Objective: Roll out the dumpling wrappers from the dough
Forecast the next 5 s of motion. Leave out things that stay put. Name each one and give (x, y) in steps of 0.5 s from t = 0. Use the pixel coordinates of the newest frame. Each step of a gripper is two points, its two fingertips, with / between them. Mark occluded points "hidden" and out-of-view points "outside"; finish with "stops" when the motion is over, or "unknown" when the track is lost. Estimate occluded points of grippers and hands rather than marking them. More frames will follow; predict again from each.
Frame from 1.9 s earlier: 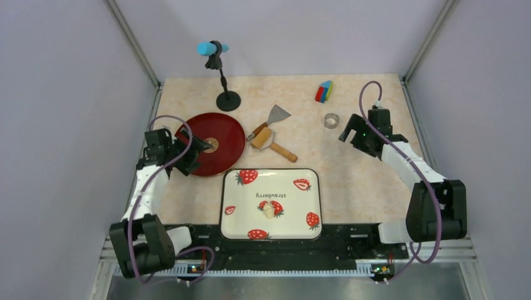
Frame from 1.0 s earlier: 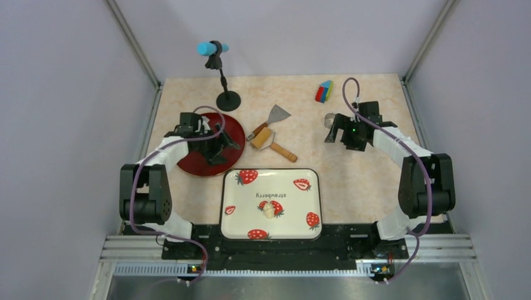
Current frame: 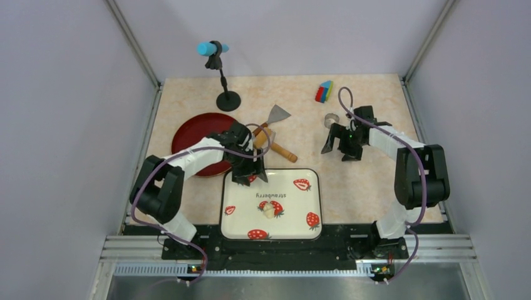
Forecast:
strawberry-print tray: (270, 204) (270, 204) (274, 204) (279, 204) (292, 201) (295, 195) (298, 187) stops
lump of pale dough: (269, 211) (269, 211) (272, 211) (277, 211) (289, 206) (292, 201) (295, 192) stops
robot's left gripper: (250, 184)/(267, 180) (234, 185)/(248, 176) (219, 192)/(232, 181) (229, 196)/(240, 188) (245, 188)/(255, 180) (247, 185)/(255, 179) (251, 178)/(258, 172) (246, 170)/(258, 162) (244, 145)/(257, 139) (267, 139)/(278, 137) (271, 144)/(280, 144)
robot's right gripper: (322, 152)/(341, 159) (322, 150)/(342, 157) (325, 160)/(344, 166) (325, 169)/(342, 176) (325, 174)/(341, 180) (324, 168)/(340, 175) (323, 153)/(338, 159) (324, 151)/(341, 157) (322, 146)/(340, 150) stops

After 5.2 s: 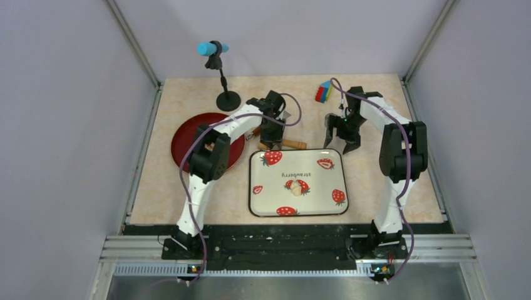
wooden dough roller: (278, 142) (277, 138) (272, 134) (266, 141) (268, 153) (274, 153) (275, 151) (276, 151) (277, 150) (277, 151) (281, 152)
robot's left gripper: (272, 147)/(280, 148) (275, 147)/(275, 147) (273, 130)/(273, 130) (260, 157)/(260, 157) (269, 158)/(269, 158) (274, 158)/(274, 158) (276, 157)/(276, 157) (276, 157)/(276, 157) (277, 157)/(277, 157) (277, 157)/(277, 157) (277, 151)/(290, 148)
robot's right gripper: (325, 148)/(343, 153) (325, 147)/(343, 153) (321, 133)/(342, 139) (305, 128)/(321, 136) (285, 140)/(297, 148) (284, 143)/(294, 152) (280, 142)/(289, 148) (280, 139)/(287, 146) (280, 140)/(286, 146) (283, 143)/(286, 146) (285, 147)/(288, 149)

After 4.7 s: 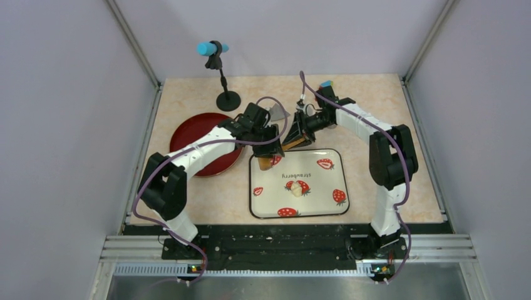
strawberry-print tray: (299, 184) (299, 184) (299, 184) (301, 184) (304, 182) (308, 173) stops
wooden dough roller: (278, 152) (284, 152) (295, 148) (298, 146) (301, 143) (308, 142) (312, 155) (313, 167) (317, 163) (327, 158) (326, 147)
lump of pale dough: (296, 189) (296, 189) (296, 189) (299, 189) (302, 187) (308, 178) (310, 177) (311, 176) stops
robot's left gripper: (274, 157)/(284, 155) (277, 140)/(288, 135) (244, 156)/(251, 146) (244, 184)/(253, 177) (259, 179)/(259, 179) (264, 176)/(264, 176) stops
robot's right gripper: (283, 145)/(286, 148) (288, 145)/(292, 147) (299, 142)/(303, 143) (302, 137)/(307, 138) (304, 136)/(309, 138) (311, 134)/(316, 135) (313, 147)/(319, 146) (314, 161)/(321, 159) (316, 150)/(323, 148) (324, 137)/(331, 136) (326, 131)/(332, 130)

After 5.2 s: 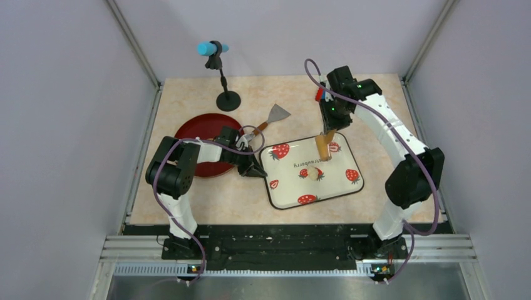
wooden dough roller: (326, 143) (322, 144) (315, 144) (308, 143) (303, 140) (300, 140) (297, 142) (294, 145) stops
robot's left gripper: (267, 176)/(267, 176) (267, 176)/(267, 176) (265, 176)/(267, 175) (269, 153)/(276, 150) (298, 145)/(305, 143) (304, 148)/(304, 148) (300, 150)/(300, 150) (296, 153)/(296, 153) stops
robot's right gripper: (326, 131)/(333, 130) (324, 142)/(331, 141) (318, 139)/(324, 138) (309, 131)/(316, 130) (304, 126)/(310, 125) (302, 126)/(308, 126) (301, 131)/(307, 131) (298, 136)/(304, 136) stops

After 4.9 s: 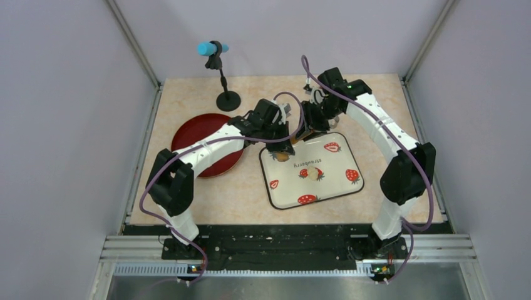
wooden dough roller: (291, 145) (292, 146) (298, 144) (307, 137) (314, 143) (319, 151) (318, 151) (313, 156) (314, 161) stops
robot's left gripper: (294, 153)/(294, 153) (290, 152)/(300, 152) (277, 145)/(287, 141) (256, 171)/(264, 165) (265, 172)/(269, 168) (267, 170)/(267, 170) (261, 170)/(261, 170) stops
robot's right gripper: (296, 139)/(303, 140) (297, 140)/(302, 140) (302, 139)/(308, 139) (312, 134)/(319, 133) (318, 139)/(325, 138) (323, 145)/(330, 145) (321, 145)/(328, 145) (315, 149)/(321, 148) (315, 156)/(321, 155) (314, 158)/(320, 157) (314, 162)/(320, 160)

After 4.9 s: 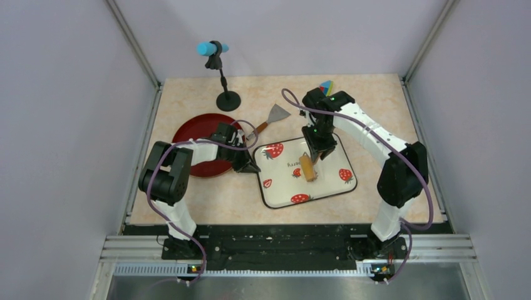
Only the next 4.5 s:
wooden dough roller: (313, 163) (312, 165) (312, 165) (311, 165) (311, 166) (310, 167) (310, 167) (307, 161) (305, 156) (303, 150)
robot's right gripper: (314, 161)/(320, 159) (314, 165)/(320, 163) (315, 167)/(321, 164) (314, 168)/(320, 165) (314, 168)/(320, 166) (313, 169)/(319, 166) (313, 169)/(319, 167) (312, 166)/(318, 164) (312, 159)/(318, 159) (309, 145)/(314, 145)

